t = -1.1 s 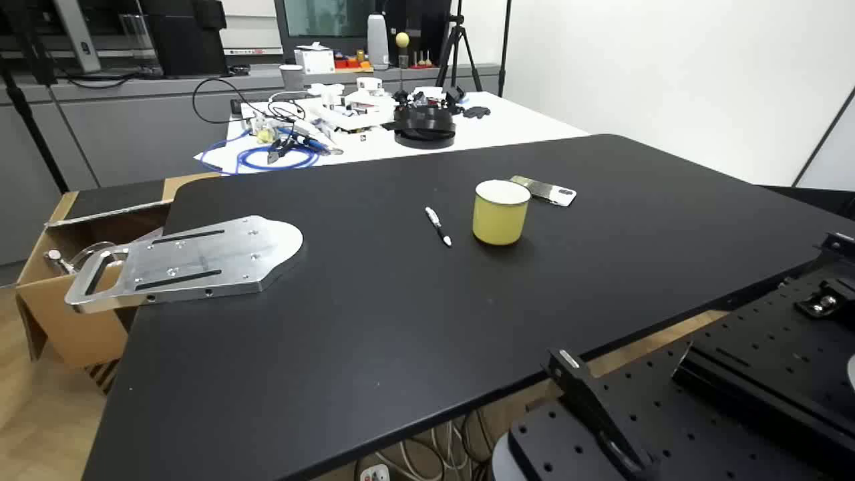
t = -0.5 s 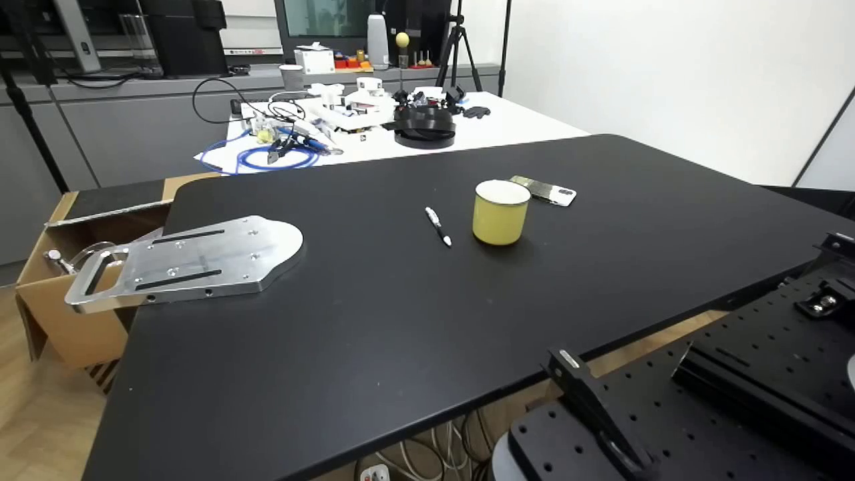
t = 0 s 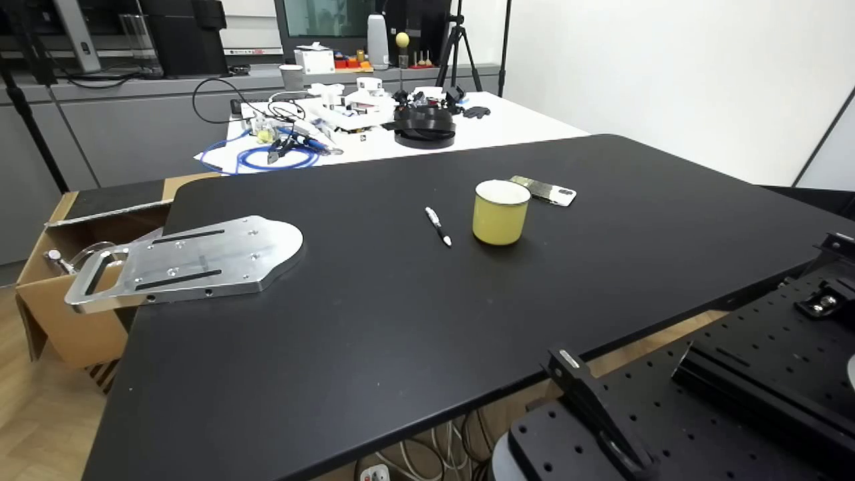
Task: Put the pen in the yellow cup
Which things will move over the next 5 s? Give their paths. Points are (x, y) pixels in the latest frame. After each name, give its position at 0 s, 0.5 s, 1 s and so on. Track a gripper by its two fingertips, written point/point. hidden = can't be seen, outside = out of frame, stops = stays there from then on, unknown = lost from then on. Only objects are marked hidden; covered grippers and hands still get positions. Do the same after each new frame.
gripper: outside outside outside outside (456, 55)/(402, 48) (446, 123)/(398, 121) (457, 166)/(412, 170) (458, 189)/(415, 195) (462, 203)/(421, 211) (463, 208)/(422, 218) (464, 217)/(429, 226)

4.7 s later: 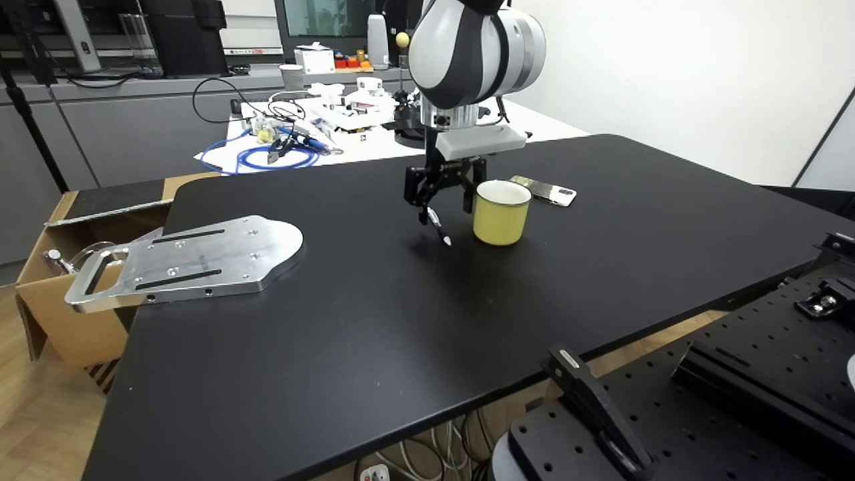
black and white pen: (438, 226) (445, 225) (453, 223) (453, 211) (451, 186) (462, 144) (498, 115) (516, 118) (526, 132) (524, 151) (520, 171)
gripper: (464, 211)/(424, 221) (460, 221)/(435, 228) (453, 223)/(448, 225) (455, 212)/(449, 213) (449, 186)/(444, 187) (462, 146)/(456, 147) (499, 113)/(493, 114) (538, 111)/(531, 113) (534, 134)/(527, 135) (528, 153)/(521, 153) (525, 174)/(518, 174)

